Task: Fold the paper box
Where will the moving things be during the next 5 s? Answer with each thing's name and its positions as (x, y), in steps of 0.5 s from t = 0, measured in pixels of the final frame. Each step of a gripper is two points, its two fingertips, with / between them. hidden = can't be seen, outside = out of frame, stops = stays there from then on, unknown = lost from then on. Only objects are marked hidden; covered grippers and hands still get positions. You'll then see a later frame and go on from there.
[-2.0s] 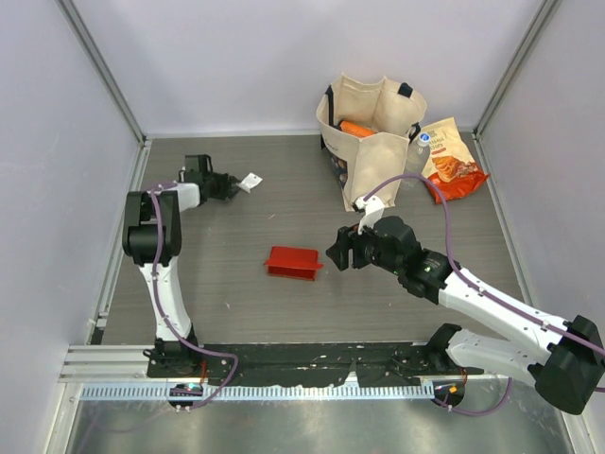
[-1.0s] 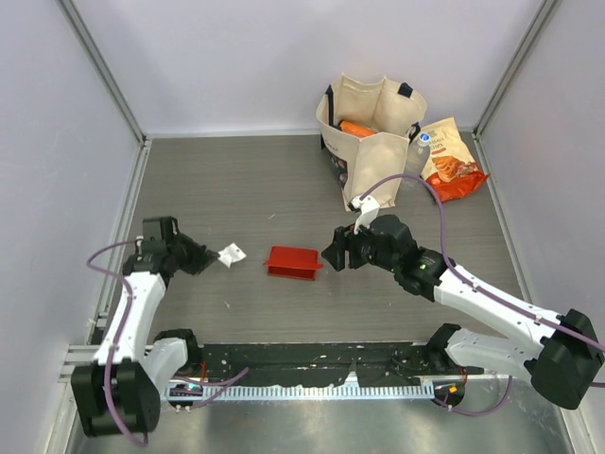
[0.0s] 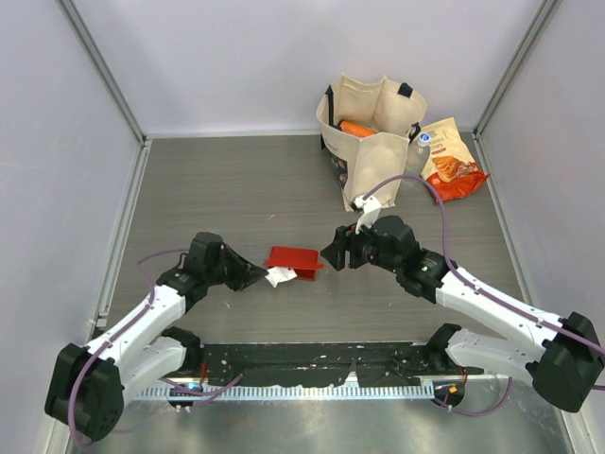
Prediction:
small white packet: (280, 275) (288, 275) (293, 271) (296, 267) (296, 267) (296, 267) (296, 267) hidden hidden hidden hidden
robot's left gripper: (266, 273)/(266, 273) (275, 276)/(275, 276) (281, 269)/(281, 269) (282, 275)/(285, 259) (274, 290)/(277, 273) (241, 259)/(265, 243) (259, 247)/(277, 238) (268, 272)/(279, 268) (268, 278)/(277, 274) (259, 268)/(278, 260) (268, 269)/(282, 258)
robot's right gripper: (322, 252)/(339, 244) (323, 253)/(340, 245) (324, 253)/(341, 245) (323, 254)/(340, 247) (321, 255)/(338, 249) (311, 251)/(326, 255) (312, 254)/(323, 259) (313, 264)/(324, 269) (311, 266)/(322, 268) (314, 265)/(316, 266) (316, 265)/(317, 265)

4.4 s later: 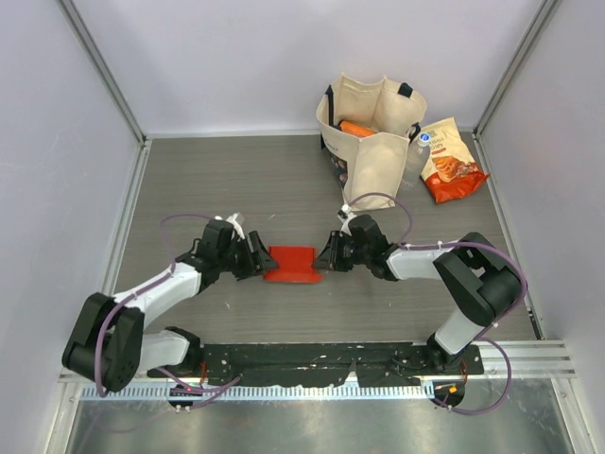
red paper box: (291, 264) (293, 265) (294, 263) (286, 270) (285, 278) (289, 282) (297, 283) (304, 283) (309, 285) stops
robot's left gripper: (262, 271)/(278, 265) (264, 270)/(280, 258) (280, 264)/(283, 259) (274, 274)/(277, 267) (274, 284)/(275, 276) (274, 289)/(276, 271) (255, 270)/(267, 251) (263, 259)/(274, 257) (281, 253)/(286, 254) (285, 262)/(291, 264) (280, 257)/(289, 261)
robot's right gripper: (314, 265)/(316, 266) (316, 264)/(317, 265) (317, 263)/(320, 264) (289, 281)/(305, 260) (290, 294)/(299, 269) (293, 281)/(298, 268) (306, 289)/(309, 279) (315, 290)/(319, 282) stops

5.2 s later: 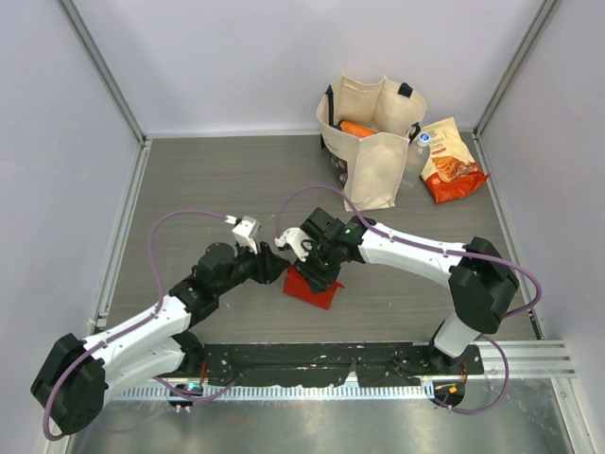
robot's left gripper: (280, 257)/(289, 261) (283, 262)/(291, 266) (286, 263)/(290, 265) (289, 266)/(290, 266) (287, 265)/(287, 265) (283, 268)/(283, 268) stops
robot's right gripper: (314, 292)/(318, 284) (314, 292)/(317, 284) (313, 292)/(316, 284) (313, 291)/(317, 284) (312, 288)/(316, 280) (309, 287)/(313, 280) (305, 283)/(313, 269) (305, 271)/(323, 254) (336, 273)/(344, 266) (333, 275)/(341, 268) (332, 279)/(339, 271)

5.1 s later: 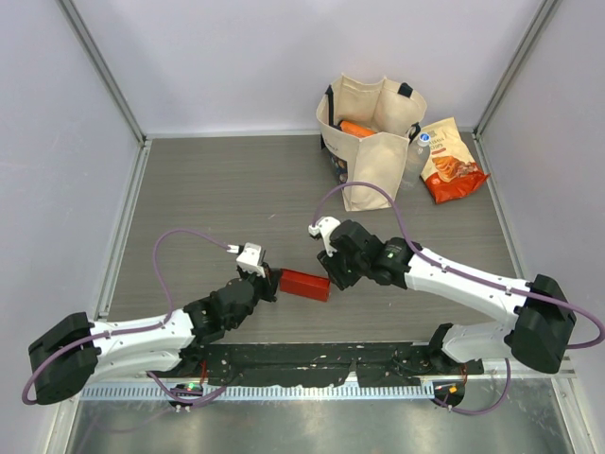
robot's right gripper: (331, 280)/(338, 272) (323, 284)/(333, 273) (330, 286)/(334, 282) (329, 285)/(329, 285) (325, 282)/(325, 282) (324, 278)/(324, 278) (317, 283)/(328, 281) (305, 297)/(321, 275) (310, 303)/(321, 277) (304, 298)/(317, 270) (305, 296)/(316, 268)

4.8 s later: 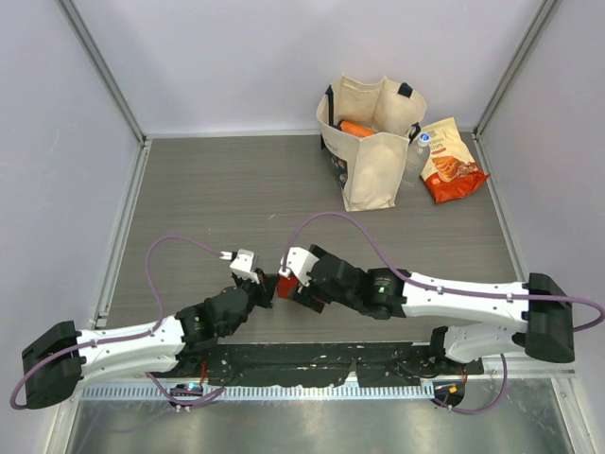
robot's left gripper: (278, 275)/(278, 275) (278, 276)/(278, 276) (277, 275)/(277, 275) (256, 283)/(276, 284) (248, 274)/(269, 260) (277, 260)/(283, 256) (275, 257)/(276, 256) (280, 261)/(280, 261) (278, 263)/(281, 262) (278, 263)/(290, 256) (278, 266)/(286, 260)
robot's right gripper: (303, 292)/(316, 265) (306, 298)/(315, 272) (306, 291)/(310, 279) (307, 288)/(310, 279) (308, 285)/(312, 275) stops

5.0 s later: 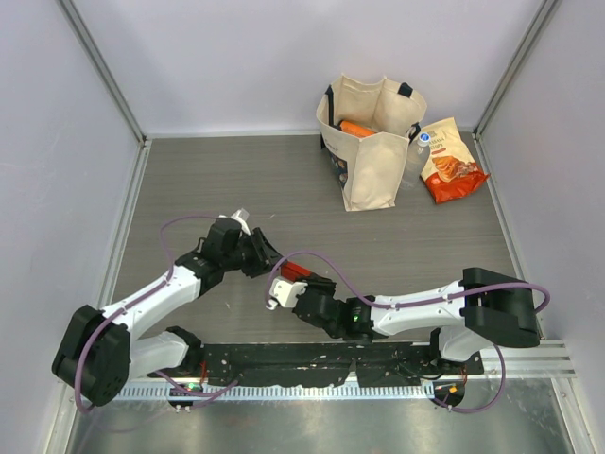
robot's left gripper: (278, 266)/(286, 261) (274, 271)/(286, 263) (280, 266)/(285, 262) (283, 261)/(286, 259) (282, 263)/(284, 262) (281, 265)/(283, 264) (282, 266)/(283, 265) (279, 268)/(281, 267) (270, 276)/(272, 275) (255, 291)/(273, 283) (265, 265)/(288, 263)
robot's right gripper: (308, 282)/(312, 273) (308, 282)/(312, 274) (307, 284)/(312, 273) (320, 277)/(342, 259) (324, 281)/(338, 288) (325, 271)/(333, 281) (329, 277)/(333, 281) (328, 281)/(329, 281) (320, 289)/(321, 290) (331, 284)/(340, 285) (335, 267)/(350, 272)

